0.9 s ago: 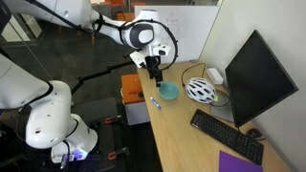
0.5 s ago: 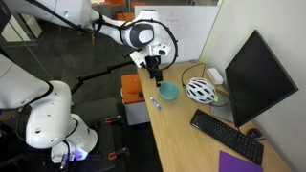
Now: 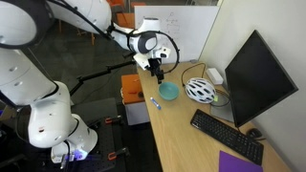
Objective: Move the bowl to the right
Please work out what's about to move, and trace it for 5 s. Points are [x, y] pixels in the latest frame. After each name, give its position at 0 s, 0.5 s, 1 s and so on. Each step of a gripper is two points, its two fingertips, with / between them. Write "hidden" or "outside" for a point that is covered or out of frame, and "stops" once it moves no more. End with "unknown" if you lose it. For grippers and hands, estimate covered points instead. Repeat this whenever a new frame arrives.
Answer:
teal bowl: [169, 91] [169, 91] [169, 91] [169, 91] [170, 91] [171, 90] [168, 105] [164, 122] [163, 126] stops
gripper: [160, 83]/[154, 76] [163, 84]/[158, 78] [164, 85]/[160, 79] [166, 87]/[164, 84] [166, 87]/[165, 86] [167, 85]/[167, 85] [169, 102]/[169, 101] [162, 114]/[162, 113] [161, 117]/[161, 116] [162, 116]/[161, 113] [158, 110]/[156, 101]

